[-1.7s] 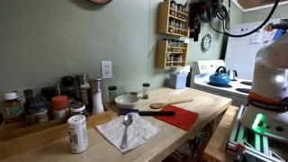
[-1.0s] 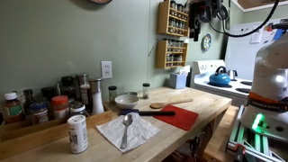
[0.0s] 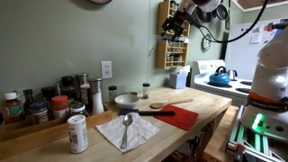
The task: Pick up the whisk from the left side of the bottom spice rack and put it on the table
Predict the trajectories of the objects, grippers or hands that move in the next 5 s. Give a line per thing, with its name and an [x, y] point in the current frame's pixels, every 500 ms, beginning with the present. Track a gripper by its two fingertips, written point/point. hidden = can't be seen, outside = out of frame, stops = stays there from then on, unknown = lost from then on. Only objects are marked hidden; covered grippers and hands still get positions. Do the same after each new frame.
gripper: [171, 41]/[162, 37] [168, 44]/[158, 37] [165, 47]/[156, 40] [162, 49]/[154, 42] [161, 48]/[153, 40] [159, 49]/[153, 41] [157, 52]/[151, 43] [155, 50]/[151, 44] [153, 48]/[151, 45] stops

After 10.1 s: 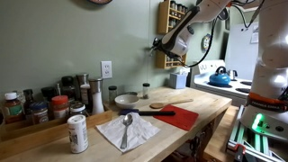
small metal whisk: [154, 48] [154, 48] [154, 48] [154, 48] [152, 52] [158, 61] [169, 71] [176, 78] [181, 81] [183, 84] [184, 88]
gripper: [154, 49]/[152, 47] [153, 49]/[153, 48] [154, 48]/[153, 47] [154, 47]/[154, 47] [152, 51]/[151, 51] [156, 61]/[156, 60] [168, 71]/[167, 71] [176, 77]/[175, 77] [182, 82]/[181, 82] [185, 84]/[184, 84] [184, 87]/[184, 87]

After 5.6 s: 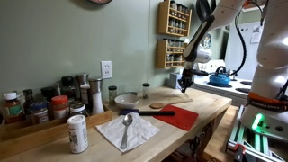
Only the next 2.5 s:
gripper: [184, 93]/[183, 93] [182, 94]/[182, 94] [182, 95]/[181, 95] [182, 92]/[177, 92] [183, 81]/[172, 78] [190, 74]/[179, 72]

